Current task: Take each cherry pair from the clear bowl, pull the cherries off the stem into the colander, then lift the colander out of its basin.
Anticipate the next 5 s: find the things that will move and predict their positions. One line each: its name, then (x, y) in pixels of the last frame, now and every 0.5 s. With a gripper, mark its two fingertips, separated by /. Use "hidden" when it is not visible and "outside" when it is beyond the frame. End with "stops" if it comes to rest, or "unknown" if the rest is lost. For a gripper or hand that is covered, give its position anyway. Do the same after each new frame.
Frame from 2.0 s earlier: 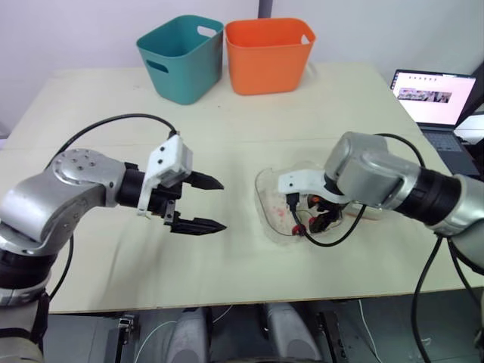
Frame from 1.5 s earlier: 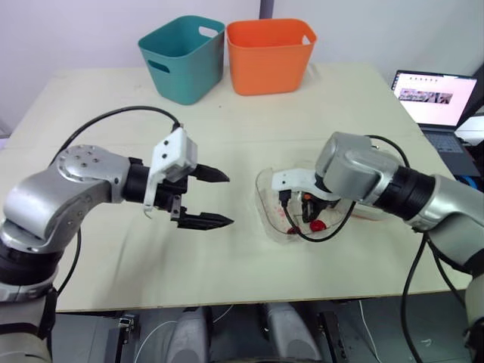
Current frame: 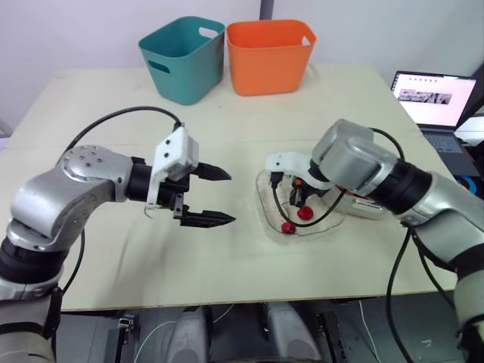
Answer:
red cherry: (305, 213) (295, 208) (293, 208) (292, 208) (295, 192) (286, 156) (277, 120) (269, 92) (270, 92) (270, 92) (267, 96)
red cherry: (288, 228) (282, 222) (281, 221) (281, 221) (279, 209) (265, 173) (251, 137) (241, 108) (242, 110) stops
green forked cherry stem: (288, 208) (279, 205) (278, 204) (279, 203) (282, 189) (272, 149) (262, 110) (254, 78) stops
left gripper: (231, 178)/(236, 219) (231, 182)/(235, 222) (225, 179)/(229, 219) (225, 179)/(229, 218) (225, 166)/(230, 202) (238, 127)/(244, 154) (250, 87)/(258, 105) (259, 57)/(268, 67) (256, 62)/(263, 70) (253, 66)/(258, 73) (251, 71)/(255, 77)
right gripper: (297, 206)/(291, 203) (295, 203)/(297, 191) (294, 214)/(297, 200) (289, 215)/(293, 200) (293, 199)/(295, 185) (280, 163)/(286, 148) (268, 128)/(277, 111) (259, 99)/(269, 81) stops

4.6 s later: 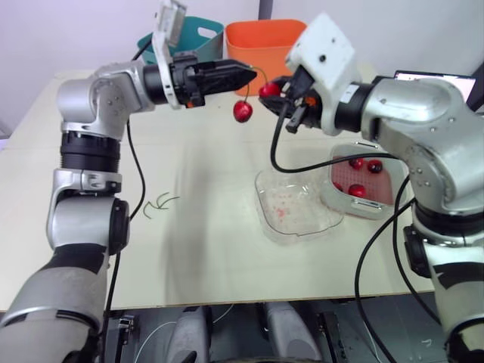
red cherry: (270, 92) (266, 97) (262, 101) (258, 106) hidden hidden hidden hidden (348, 173) (346, 166) hidden
red cherry: (243, 111) (239, 113) (236, 116) (232, 118) (235, 120) (237, 121) (236, 126) (233, 133) (235, 139) (236, 137) (241, 137)
green forked cherry stem: (254, 78) (252, 81) (249, 84) (247, 88) (249, 91) (252, 94) (250, 100) (247, 109) (249, 117) (250, 115) (255, 114)
red cherry: (357, 191) (357, 191) (357, 191) (357, 191) (357, 191) (357, 191) (357, 191) (357, 192) (360, 195) (364, 200) hidden
left gripper: (253, 67)/(257, 74) (251, 71)/(255, 78) (249, 75)/(253, 81) (247, 79)/(250, 85) (249, 82)/(253, 87) (252, 84)/(256, 89) (251, 91)/(255, 95) (249, 101)/(252, 105) (250, 108)/(253, 112) (251, 107)/(254, 111) (257, 106)/(260, 110)
right gripper: (259, 99)/(270, 82) (258, 101)/(271, 85) (258, 104)/(272, 89) (258, 106)/(273, 92) (254, 116)/(265, 105) (250, 125)/(257, 118) (287, 145)/(293, 139) (340, 165)/(348, 159) (336, 160)/(350, 150) (306, 130)/(325, 118) (251, 139)/(265, 126)

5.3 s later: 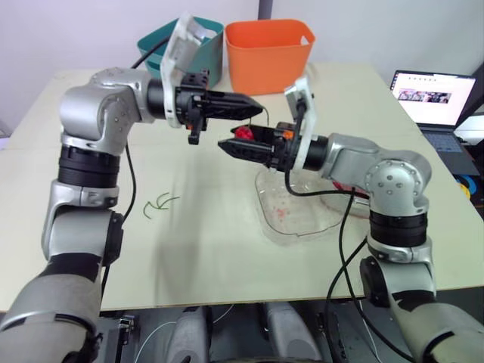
red cherry: (244, 136) (257, 144) (270, 152) hidden hidden (352, 176) hidden hidden (360, 178) (358, 177) (356, 176)
green forked cherry stem: (259, 113) (257, 113) (255, 112) (247, 121) (241, 129) (226, 136) (160, 170) (134, 190) (135, 195) (134, 196) (131, 197)
left gripper: (260, 106)/(263, 110) (259, 104)/(262, 108) (258, 102)/(261, 106) (251, 112)/(254, 116) (245, 121)/(248, 124) (229, 127)/(232, 131) (159, 161)/(162, 164) (132, 177)/(135, 179) (127, 141)/(140, 155) (166, 126)/(179, 155) (227, 145)/(230, 184)
right gripper: (218, 144)/(230, 130) (234, 150)/(244, 140) (251, 157)/(257, 149) (309, 163)/(315, 157) (349, 171)/(361, 164) (332, 178)/(351, 166) (241, 208)/(251, 181) (208, 217)/(215, 186) (265, 175)/(277, 151) (333, 166)/(348, 141) (375, 195)/(386, 165)

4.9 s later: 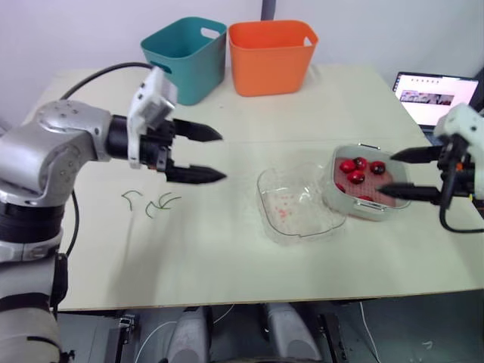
red cherry: (347, 166) (345, 165) (346, 166) (348, 161) (351, 155) (357, 146) (352, 118) (332, 98) (280, 122) (279, 130) (279, 137)
red cherry: (356, 176) (354, 175) (355, 176) (358, 171) (361, 165) (368, 155) (361, 129) (339, 109) (285, 131) (284, 138) (284, 145)
pale green colander: (367, 182) (365, 181) (365, 181) (367, 172) (371, 162) (379, 151) (373, 123) (350, 101) (291, 121) (291, 129) (291, 137)
red cherry: (360, 163) (358, 162) (358, 163) (361, 156) (364, 149) (369, 140) (365, 113) (347, 94) (295, 119) (294, 126) (294, 134)
dark red cherry: (377, 167) (374, 166) (376, 166) (378, 161) (380, 155) (386, 144) (382, 119) (362, 101) (305, 121) (304, 128) (304, 135)
left gripper: (223, 138)/(227, 176) (245, 170)/(242, 216) (244, 170)/(242, 216) (242, 166)/(241, 211) (239, 162)/(239, 206) (234, 157)/(235, 198) (222, 144)/(227, 181) (209, 132)/(216, 166) (196, 135)/(205, 164) (179, 142)/(190, 168) (163, 149)/(175, 173)
right gripper: (376, 190)/(389, 158) (371, 215)/(374, 192) (361, 209)/(365, 198) (366, 202)/(370, 190) (372, 194)/(376, 182) (384, 185)/(388, 172) (375, 156)/(380, 143) (349, 132)/(354, 120) (302, 146)/(305, 134) (342, 144)/(353, 130) (383, 142)/(401, 126)

